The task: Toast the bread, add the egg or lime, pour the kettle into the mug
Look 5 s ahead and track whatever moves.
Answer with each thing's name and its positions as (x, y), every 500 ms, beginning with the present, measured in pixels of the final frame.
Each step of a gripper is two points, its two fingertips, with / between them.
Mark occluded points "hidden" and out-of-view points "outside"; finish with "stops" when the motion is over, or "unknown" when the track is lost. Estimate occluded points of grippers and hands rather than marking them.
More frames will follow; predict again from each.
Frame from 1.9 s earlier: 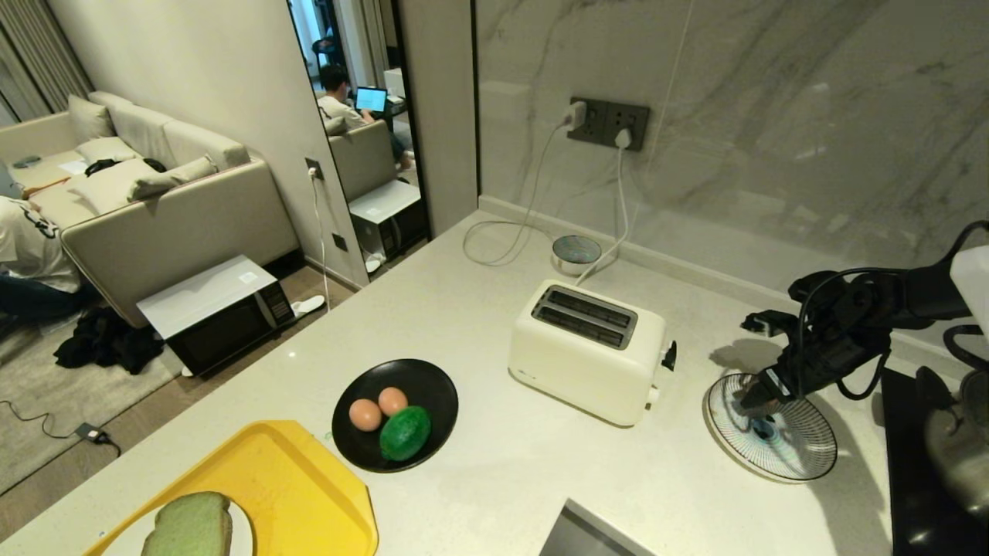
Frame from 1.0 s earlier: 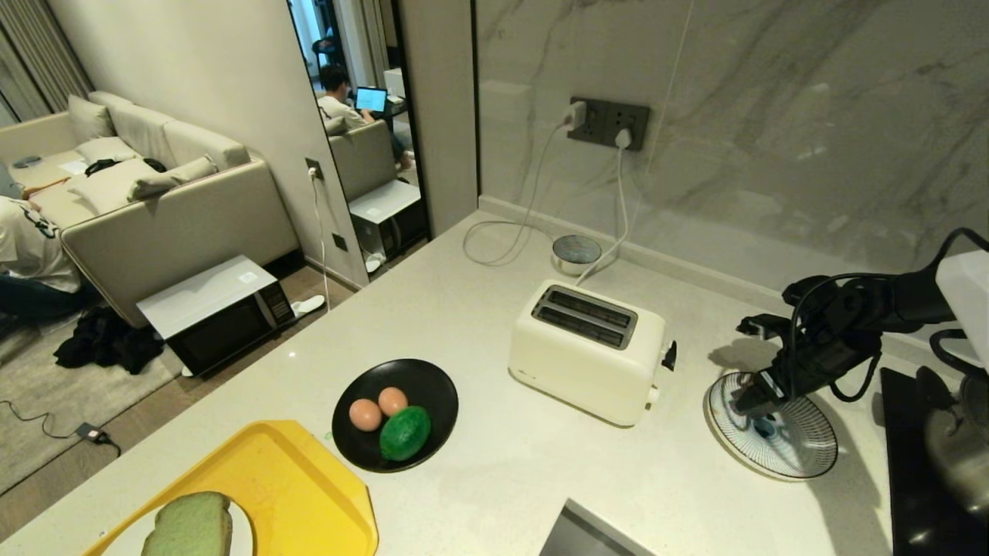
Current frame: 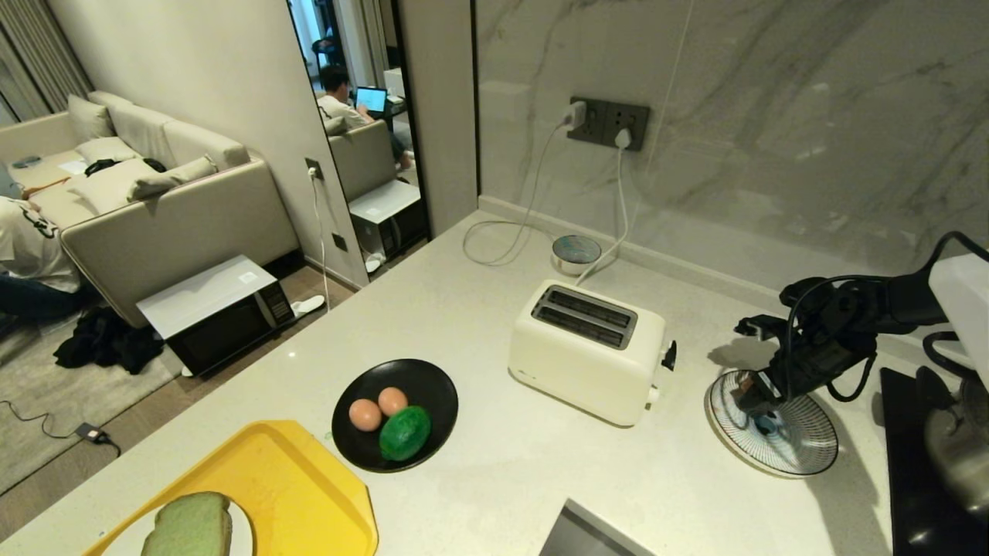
brown egg: (748, 386) (748, 385) (749, 385) (749, 385) (749, 385) (750, 385) (758, 391) (765, 397) (773, 400) (777, 394) (779, 394)
robot's right gripper: (746, 402)/(781, 388) (763, 397)/(763, 396) (773, 397)/(774, 396) (772, 373)/(773, 372) (762, 363)/(763, 363) (748, 363)/(749, 362) (747, 371)/(748, 370) (753, 381)/(754, 380) (767, 390)/(768, 390) (770, 386)/(770, 386) (780, 377)/(780, 377)

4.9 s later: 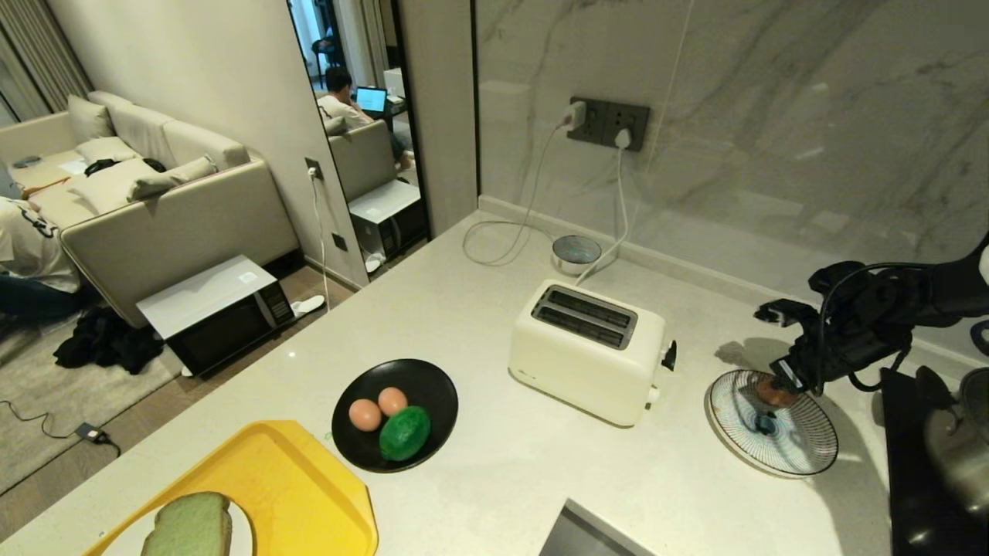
brown egg: (774, 391) (792, 402) (798, 406) (797, 405) (795, 404) (793, 403) (793, 403) (792, 404) (789, 406) stops
robot's right gripper: (776, 381)/(777, 381) (788, 374)/(788, 374) (789, 379)/(790, 379) (804, 386)/(805, 385) (831, 401)/(832, 401) (844, 381)/(844, 380) (826, 381)/(826, 381) (806, 384)/(807, 384) (804, 389)/(805, 388) stops

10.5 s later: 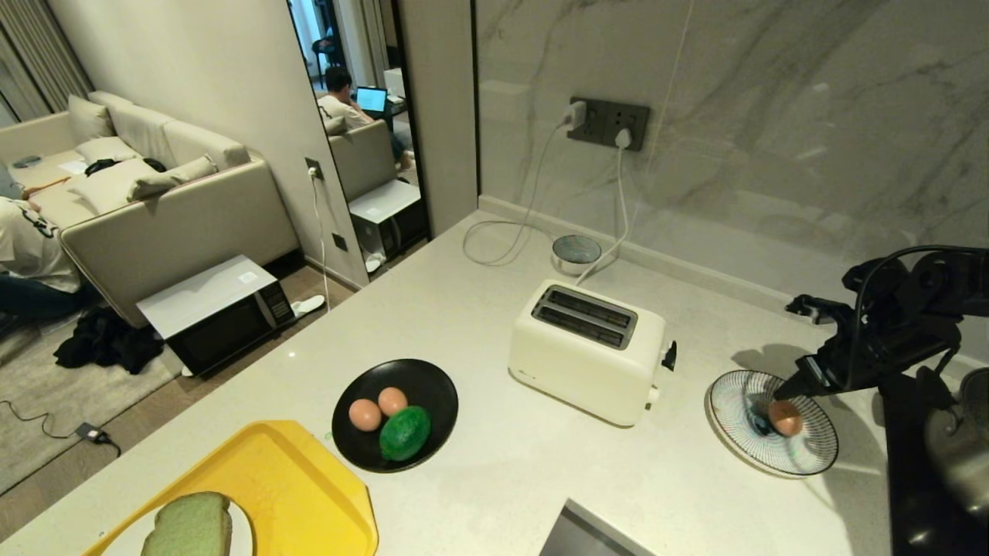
brown egg: (785, 417) (785, 419) (786, 419) (787, 419) (787, 419) (787, 419) (783, 419) (783, 416) (790, 403) (810, 377) (858, 362)
robot's right gripper: (778, 394)/(808, 389) (775, 413)/(819, 405) (767, 415)/(816, 407) (761, 416)/(811, 407) (758, 414)/(807, 405) (760, 414)/(804, 406) (771, 418)/(792, 415) (772, 420)/(792, 416) (777, 406)/(798, 402) (793, 379)/(815, 374) (841, 369)/(863, 362)

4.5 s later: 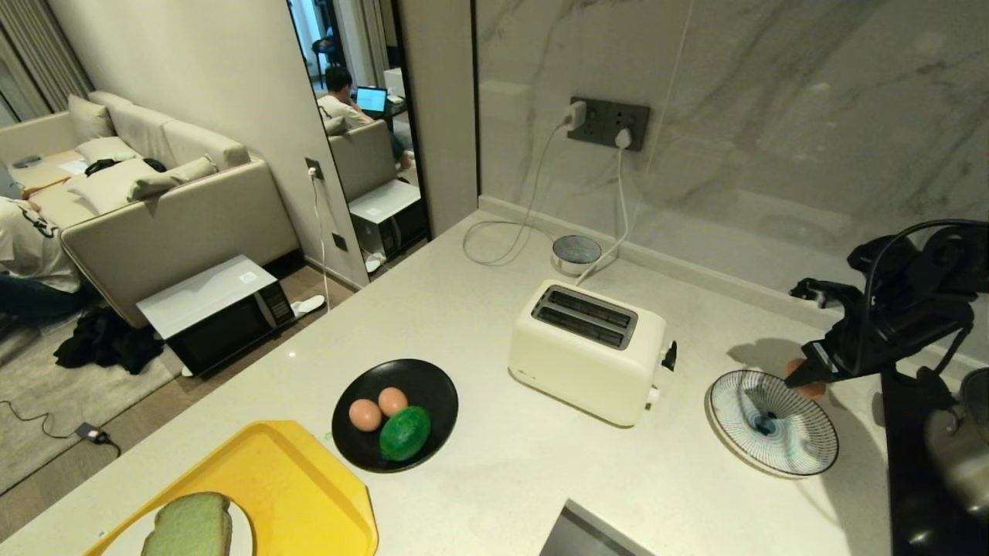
brown egg: (807, 378) (855, 363) (906, 348) (932, 345) (932, 343) (907, 342) (836, 351) (738, 368) (640, 385) (566, 398) (525, 408)
robot's right gripper: (791, 381)/(813, 377) (837, 369)/(860, 363) (884, 355)/(904, 343) (916, 361)/(933, 345) (912, 358)/(928, 341) (886, 357)/(900, 337) (817, 369)/(827, 346) (728, 389)/(737, 365) (627, 410)/(641, 386) (557, 410)/(575, 386) (521, 415)/(539, 391)

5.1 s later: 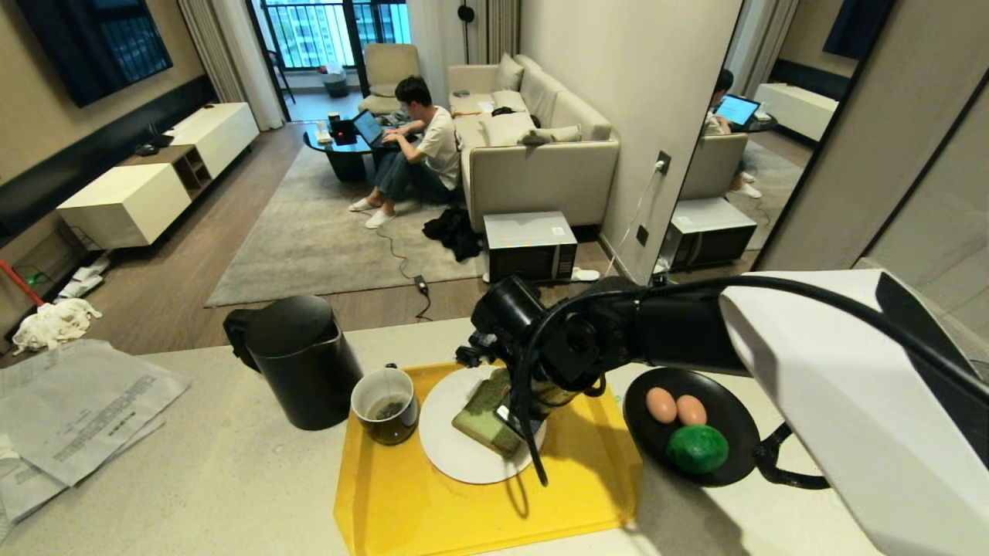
brown egg: (516, 411) (504, 409) (496, 408) stops
robot's right gripper: (513, 416)/(531, 392) (492, 412)/(510, 389) (490, 417)/(508, 395) (488, 418)/(505, 396) (491, 416)/(508, 395) (483, 423)/(516, 382) (489, 401)/(532, 350) (573, 329)/(638, 267) (792, 252)/(866, 215) (975, 290)/(976, 289) outside

